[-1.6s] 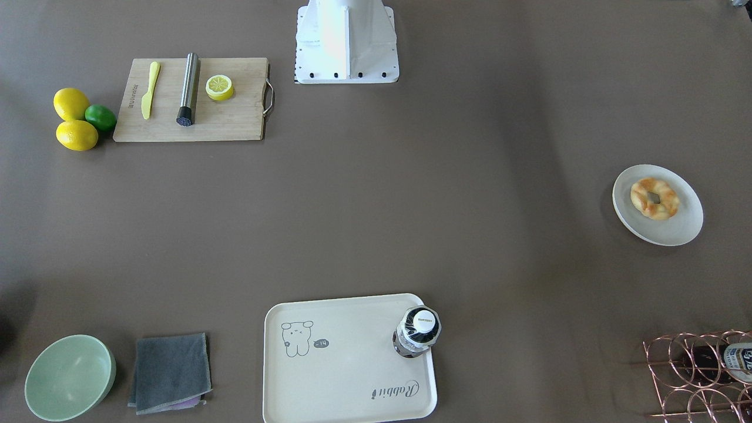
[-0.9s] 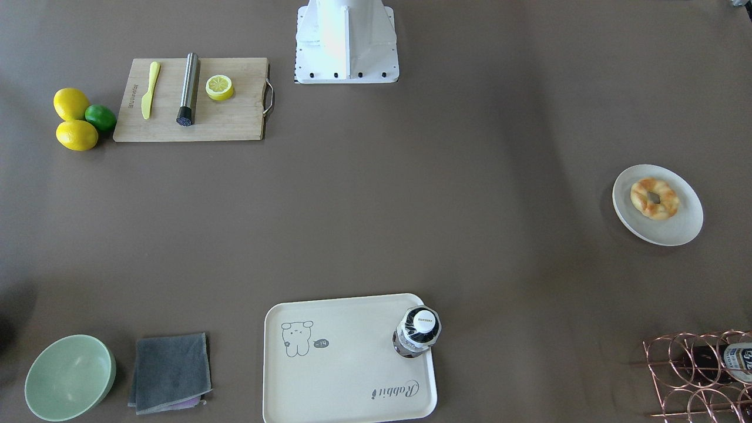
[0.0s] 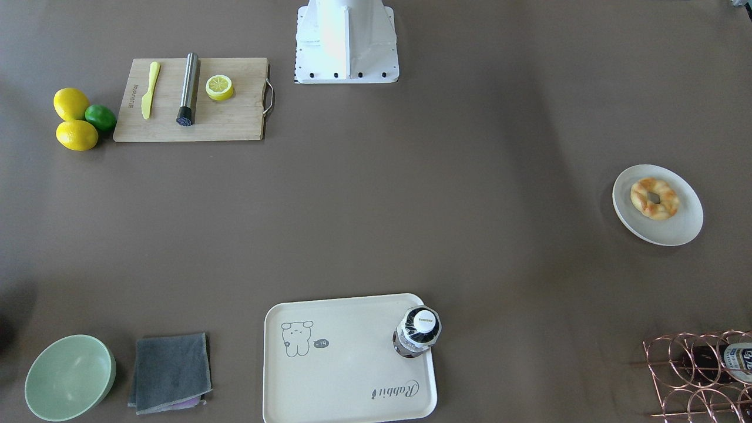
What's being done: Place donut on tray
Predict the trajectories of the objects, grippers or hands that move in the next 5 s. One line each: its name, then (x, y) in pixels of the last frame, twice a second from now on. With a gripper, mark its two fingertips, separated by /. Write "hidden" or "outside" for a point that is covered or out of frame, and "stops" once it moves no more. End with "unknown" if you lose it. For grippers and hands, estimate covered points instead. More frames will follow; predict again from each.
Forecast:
robot's left gripper: outside outside outside outside outside outside outside/(728, 152) (740, 168)/(703, 163) (723, 182)/(690, 178) (713, 192)/(685, 189) (708, 194)/(683, 191)

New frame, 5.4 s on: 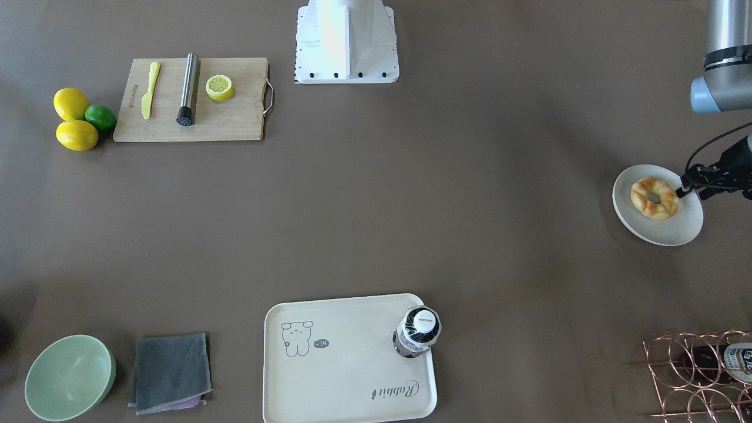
white round plate: (658, 204) (636, 198) (615, 191) (555, 184) (465, 176) (411, 166) (362, 156) (357, 152) (352, 148) stops
golden twisted donut: (654, 199) (634, 191) (613, 184) (555, 176) (469, 168) (417, 160) (369, 151) (364, 147) (360, 143) (359, 143) (353, 151)
robot's left gripper: (702, 196)/(679, 194) (687, 201)/(680, 200) (657, 192)/(656, 192) (612, 180)/(611, 179) (507, 170)/(506, 170) (438, 163)/(436, 163) (408, 145)/(406, 145) (400, 138)/(399, 138) (399, 137)/(398, 137) (395, 136)/(394, 136) (399, 135)/(384, 135)
robot's right gripper: outside outside outside (11, 149)/outside (139, 157)/(100, 160) (246, 150)/(206, 151) (301, 131)/(262, 133) (316, 128)/(278, 130) (313, 133)/(288, 134) (303, 135)/(301, 135) (302, 138)/(300, 138)

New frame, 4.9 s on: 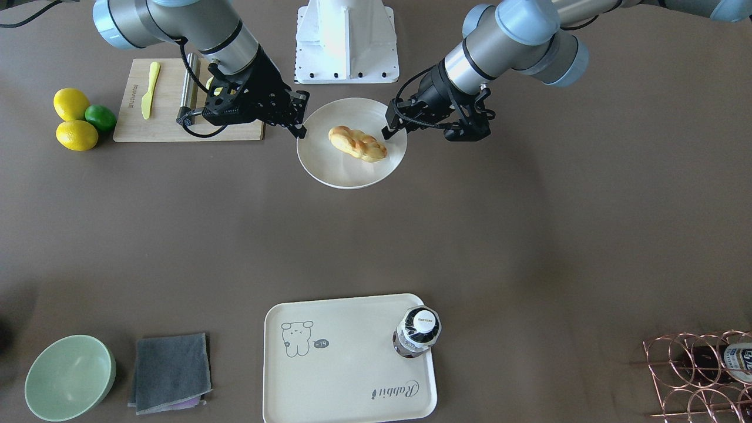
white round plate: (351, 142) (339, 165) (326, 190) (310, 242) (316, 294) (323, 341) (326, 361) (328, 376) stops
golden twisted donut: (357, 143) (342, 172) (327, 204) (309, 256) (313, 310) (317, 356) (317, 377) (317, 392) stops
robot's left gripper: (394, 135)/(386, 135) (415, 134)/(383, 135) (421, 122)/(388, 123) (439, 118)/(406, 120) (445, 120)/(413, 123) (448, 122)/(416, 126) (449, 125)/(417, 129) (449, 129)/(418, 133) (464, 134)/(432, 139) (542, 143)/(509, 144) (643, 145)/(606, 137)
robot's right gripper: (303, 136)/(302, 136) (296, 148)/(295, 148) (280, 177)/(278, 177) (267, 221)/(266, 221) (278, 269)/(277, 268) (288, 306)/(287, 305) (298, 329)/(298, 328) (313, 333)/(307, 323) (299, 318)/(269, 290) (183, 263)/(146, 251) (55, 209)/(12, 211)

